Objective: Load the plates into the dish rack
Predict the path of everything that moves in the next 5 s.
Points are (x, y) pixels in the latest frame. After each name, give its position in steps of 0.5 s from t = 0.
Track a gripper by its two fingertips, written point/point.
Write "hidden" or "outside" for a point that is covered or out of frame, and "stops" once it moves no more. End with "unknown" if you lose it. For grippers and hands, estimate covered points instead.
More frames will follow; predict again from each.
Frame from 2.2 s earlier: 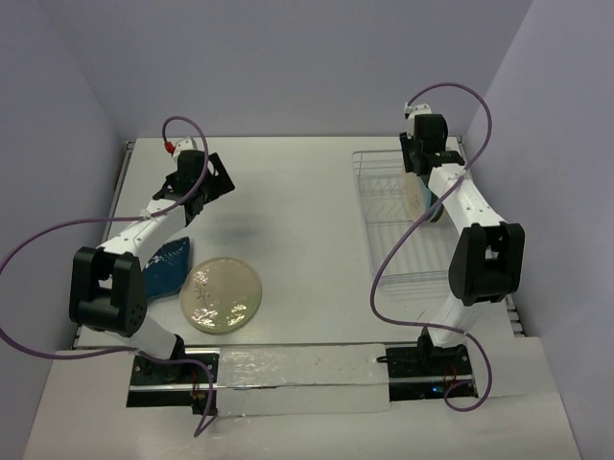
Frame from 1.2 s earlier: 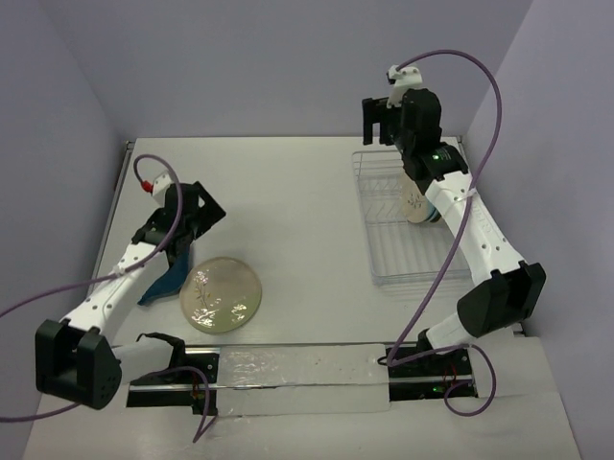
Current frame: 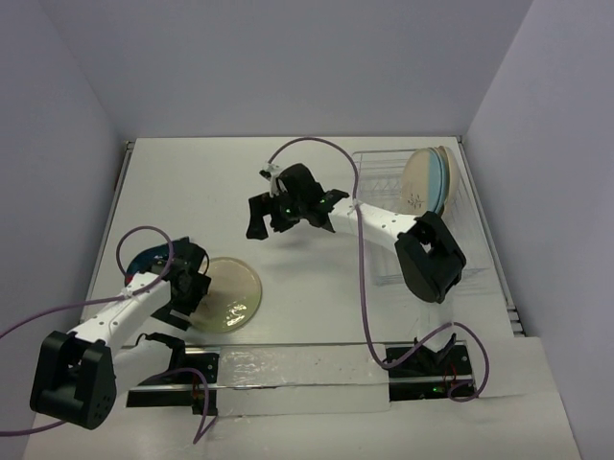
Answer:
cream and green round plate: (221, 295) (227, 282) (227, 281) (225, 278) (226, 268) (236, 246) (294, 178) (400, 119) (413, 145) (412, 164) (409, 175)
robot's left gripper: (188, 323)/(203, 294) (195, 309)/(199, 301) (195, 307)/(196, 305) (195, 306)/(196, 304) (197, 298)/(198, 298) (203, 289)/(207, 284) (185, 255)/(201, 228) (180, 235)/(199, 208) (180, 226)/(200, 200) (177, 228)/(196, 201) (176, 229)/(195, 202)
robot's right gripper: (248, 235)/(270, 225) (243, 253)/(263, 244) (235, 265)/(254, 256) (241, 257)/(252, 253) (230, 255)/(239, 251) (238, 255)/(240, 254) (286, 166)/(289, 164) (405, 116)/(410, 116) (422, 140)/(426, 139) (412, 158)/(416, 157) (412, 171)/(415, 170)

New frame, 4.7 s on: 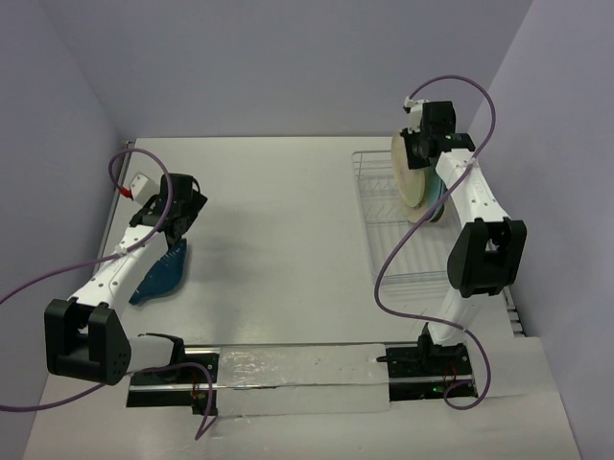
cream and green round plate: (409, 170) (409, 178) (410, 177) (412, 186) stops
dark blue leaf-shaped plate: (154, 271) (154, 271) (154, 271) (154, 271) (154, 271) (154, 271) (154, 271) (154, 271) (154, 271) (156, 272) (172, 274)
robot's left gripper: (176, 228)/(195, 201) (176, 231)/(195, 205) (176, 232)/(195, 205) (176, 233)/(195, 206) (172, 233)/(191, 205) (149, 255)/(160, 224) (126, 292)/(124, 259) (118, 271)/(128, 240) (111, 251)/(129, 224) (125, 261)/(140, 234) (142, 270)/(156, 243)
robot's right gripper: (410, 162)/(414, 162) (412, 173)/(415, 172) (410, 172)/(418, 170) (408, 161)/(426, 158) (408, 143)/(434, 138) (379, 136)/(412, 128) (293, 148)/(319, 138) (243, 187)/(266, 178) (250, 211)/(271, 201) (191, 255)/(216, 245) (205, 250)/(231, 246)

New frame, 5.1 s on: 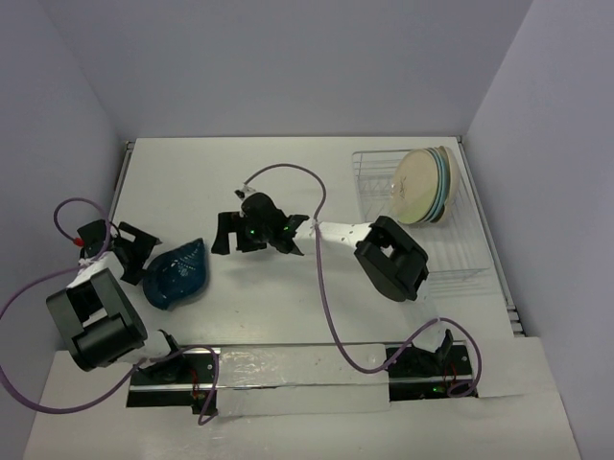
dark blue leaf-shaped plate: (176, 274) (189, 274) (208, 277) (218, 282) (222, 284) (222, 284) (223, 277) (228, 259) (240, 247) (245, 238) (254, 228)
robot's left gripper: (146, 269)/(159, 242) (161, 266)/(174, 244) (178, 270)/(191, 253) (195, 266)/(197, 263) (185, 258)/(200, 241) (182, 293)/(197, 270) (195, 297)/(203, 285) (205, 282)/(205, 282) (214, 264)/(214, 264) (218, 252)/(218, 252) (218, 254)/(227, 245)
robot's right gripper: (213, 250)/(239, 246) (232, 238)/(255, 237) (239, 235)/(262, 236) (244, 234)/(267, 235) (247, 231)/(270, 233) (248, 233)/(270, 234) (247, 233)/(269, 235) (250, 232)/(272, 235) (254, 229)/(275, 227) (259, 234)/(273, 233) (267, 226)/(269, 225)

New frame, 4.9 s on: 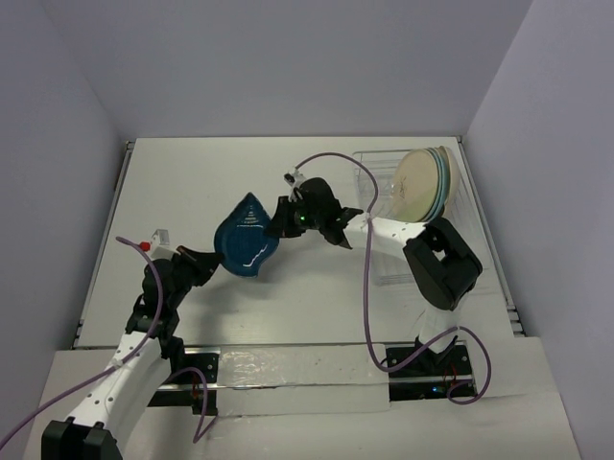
dark blue leaf-shaped plate: (247, 237) (288, 190) (348, 126) hidden hidden hidden (387, 172) (387, 174) (390, 184) stops
robot's left gripper: (221, 253)/(221, 253) (216, 230)/(231, 218) (201, 226)/(218, 211) (187, 226)/(206, 207) (186, 228)/(206, 208) (185, 229)/(207, 210) (186, 228)/(207, 208) (184, 223)/(205, 202) (184, 221)/(206, 200) (183, 221)/(206, 201) (186, 195)/(208, 175)
robot's right gripper: (266, 231)/(268, 230) (297, 185)/(300, 184) (385, 121)/(389, 121) (407, 144)/(410, 143) (406, 156)/(409, 154) (403, 161)/(405, 159) (401, 166)/(403, 164) (401, 167)/(403, 166) (399, 180)/(406, 174) (388, 190)/(410, 171) (398, 136)/(436, 134)

